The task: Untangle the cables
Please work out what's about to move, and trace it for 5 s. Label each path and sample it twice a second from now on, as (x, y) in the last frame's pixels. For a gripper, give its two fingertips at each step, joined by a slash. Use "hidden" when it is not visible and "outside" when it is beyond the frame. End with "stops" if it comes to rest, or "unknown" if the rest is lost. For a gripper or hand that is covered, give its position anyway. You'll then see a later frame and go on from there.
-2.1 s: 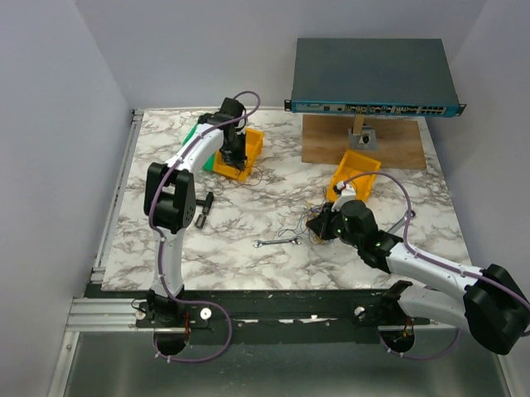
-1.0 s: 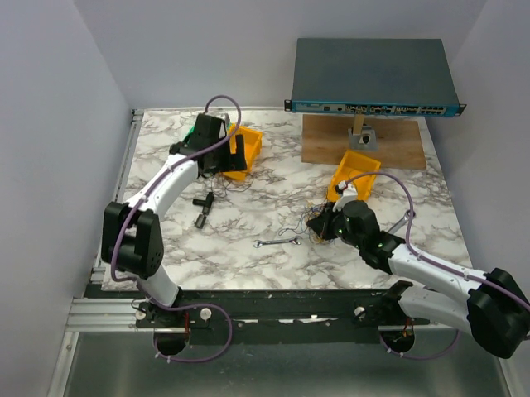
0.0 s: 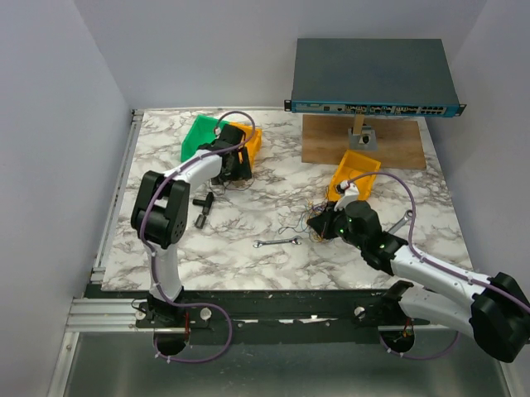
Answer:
green bin: (205, 141) (205, 141) (205, 141) (205, 141) (205, 141) (205, 141) (205, 141) (205, 141) (217, 154) (221, 158) (221, 158)
yellow bin: (238, 151) (238, 151) (238, 151) (238, 151) (238, 151) (238, 151) (238, 151) (238, 151) (251, 164) (256, 166) (256, 166)
thin black cable: (233, 182) (231, 189) (229, 208) (232, 159) (236, 147) (237, 152) (234, 158) (235, 160) (250, 170) (255, 170) (255, 168)
thin black cable: (306, 223) (306, 223) (306, 223) (306, 223) (306, 223) (306, 223) (306, 223) (306, 223) (306, 223) (302, 224) (296, 226)
robot's left gripper: (224, 183)/(245, 179) (233, 197)/(241, 197) (243, 208)/(243, 208) (241, 148)/(241, 148) (244, 118)/(244, 118) (247, 129)/(247, 129) (244, 150)/(244, 150) (248, 159)/(248, 159) (261, 181)/(264, 181) (251, 163)/(264, 163) (246, 191)/(265, 193)
robot's right gripper: (309, 220)/(310, 220) (310, 219)/(310, 219) (310, 219)/(310, 219) (310, 219)/(310, 219) (309, 219)/(310, 219) (309, 219)/(310, 219) (309, 221)/(310, 221) (309, 221)/(310, 221) (310, 222)/(310, 222) (311, 221)/(312, 221) (284, 217)/(300, 213)

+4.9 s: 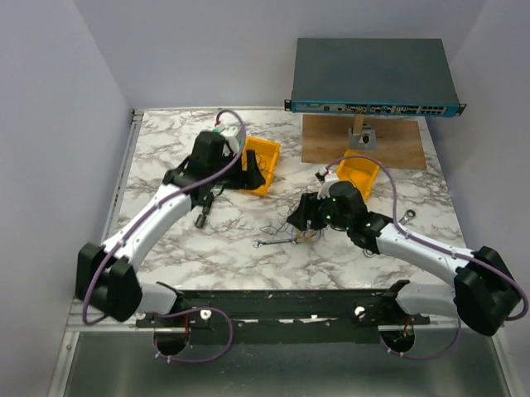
thin black cable: (293, 227) (306, 225) (311, 225) (314, 224) (315, 217) (296, 197) (287, 208) (280, 227) (278, 233) stops
multicoloured cable tangle: (298, 227) (311, 229) (313, 229) (314, 226) (315, 218) (292, 201) (274, 215) (265, 225) (262, 227) (258, 224) (255, 222)
robot's left gripper: (245, 179)/(265, 181) (261, 209)/(277, 214) (285, 218)/(300, 224) (292, 224)/(305, 231) (301, 229)/(301, 229) (266, 221)/(266, 221) (229, 219)/(229, 219) (230, 214)/(233, 214) (239, 218)/(258, 225) (269, 238)/(286, 243) (277, 244)/(282, 245)
robot's right gripper: (288, 219)/(302, 216) (296, 217)/(311, 215) (311, 219)/(311, 219) (309, 217)/(309, 217) (304, 201)/(304, 201) (343, 151)/(343, 151) (362, 162)/(363, 162) (307, 221)/(313, 219) (298, 220)/(314, 214) (309, 209)/(328, 205) (310, 210)/(329, 207)

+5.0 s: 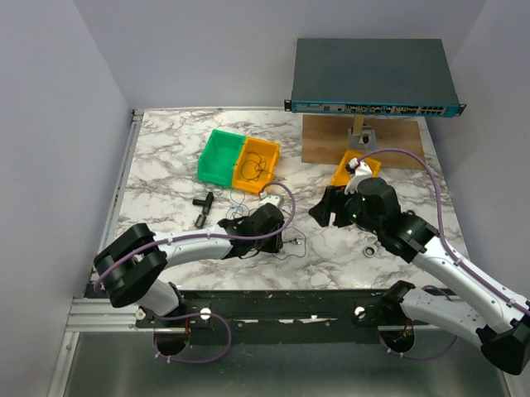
thin black cable: (278, 236) (275, 233) (271, 229) (267, 226) (265, 225) (259, 209) (241, 189) (222, 191) (225, 194) (211, 192) (213, 191)
multicoloured cable tangle: (255, 222) (262, 227) (266, 231) (263, 233) (263, 236) (275, 233) (292, 227) (284, 233) (282, 234) stops
robot's left gripper: (277, 244)/(282, 245) (277, 238)/(277, 238) (264, 225)/(264, 225) (274, 191)/(274, 191) (284, 204)/(284, 204) (262, 169)/(262, 169) (184, 150)/(184, 150) (183, 138)/(183, 138) (190, 140)/(190, 140) (172, 138)/(172, 138) (172, 140)/(172, 140)
robot's right gripper: (310, 210)/(329, 207) (306, 219)/(324, 216) (285, 228)/(302, 223) (280, 215)/(293, 205) (260, 224)/(269, 208) (276, 219)/(277, 219) (319, 202)/(323, 204) (326, 211)/(347, 218) (288, 224)/(310, 214) (293, 196)/(319, 189) (273, 234)/(292, 220)

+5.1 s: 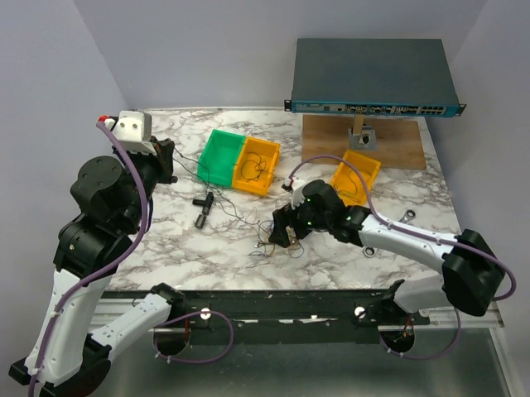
thin black cable: (214, 190) (201, 189) (163, 191) (210, 180) (233, 159) (267, 141) (255, 147) (248, 138) (257, 132) (265, 129) (264, 128)
multicoloured cable tangle: (280, 236) (281, 236) (323, 229) (330, 229) (323, 229) stops
robot's left gripper: (172, 140)/(172, 140) (160, 138)/(160, 138) (130, 138)/(130, 138) (178, 130)/(178, 130) (226, 103)/(226, 103) (239, 84)/(239, 84) (230, 107)/(230, 107) (219, 84)/(219, 84) (251, 77)/(251, 77) (268, 64)/(268, 64) (262, 48)/(262, 48)
robot's right gripper: (269, 240)/(288, 225) (279, 241)/(282, 238) (329, 216)/(330, 216) (331, 215)/(333, 215) (322, 216)/(323, 216) (320, 216)/(321, 215) stops

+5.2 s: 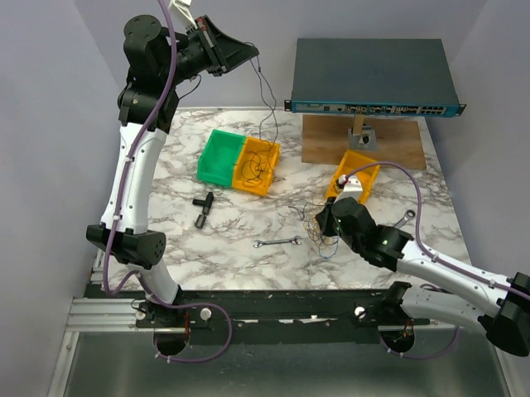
thin black cable: (263, 128) (265, 128) (273, 134) (271, 132) (265, 129) (262, 126) (257, 125) (250, 132) (252, 146) (254, 159) (255, 165)
robot's left gripper: (255, 47)/(255, 47) (251, 74)/(251, 74) (254, 86)/(254, 86) (279, 71)/(279, 71) (261, 55)/(261, 55) (247, 50)/(247, 50) (242, 62)/(242, 62) (241, 75)/(241, 75) (235, 105)/(235, 105) (236, 132)/(236, 132) (246, 147)/(246, 147)

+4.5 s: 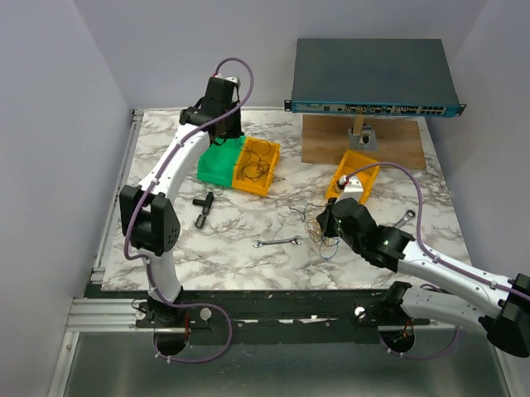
yellow bin: (256, 166) (256, 166) (256, 166) (256, 166) (256, 166) (256, 166) (256, 166) (256, 169) (256, 178) stops
thin black cable: (255, 168) (255, 168) (255, 168) (255, 168) (255, 168) (255, 168) (255, 169) (255, 172) (255, 179) stops
thin black cable: (254, 159) (255, 165) (256, 170) (256, 170) (256, 169) (256, 169) (256, 169) (256, 172) (258, 176) stops
multicoloured cable tangle: (320, 229) (320, 229) (320, 229) (319, 232) (317, 234) (317, 234) (317, 234) (316, 234) (316, 234) (307, 239) (295, 245)
robot's left gripper: (237, 132)/(237, 132) (247, 147)/(247, 147) (256, 163)/(256, 163) (250, 167)/(262, 168) (247, 145)/(261, 146) (244, 157)/(253, 158) (254, 160)/(254, 160) (254, 184)/(254, 184) (251, 193)/(256, 194) (242, 164)/(264, 167) (242, 218)/(263, 223)
robot's right gripper: (319, 216)/(320, 216) (319, 216)/(321, 216) (321, 215)/(322, 215) (318, 221)/(319, 220) (315, 223)/(317, 223) (315, 224)/(316, 224) (315, 224)/(316, 224) (314, 224)/(315, 224) (314, 224)/(315, 224) (286, 229)/(299, 225) (298, 234)/(322, 230)

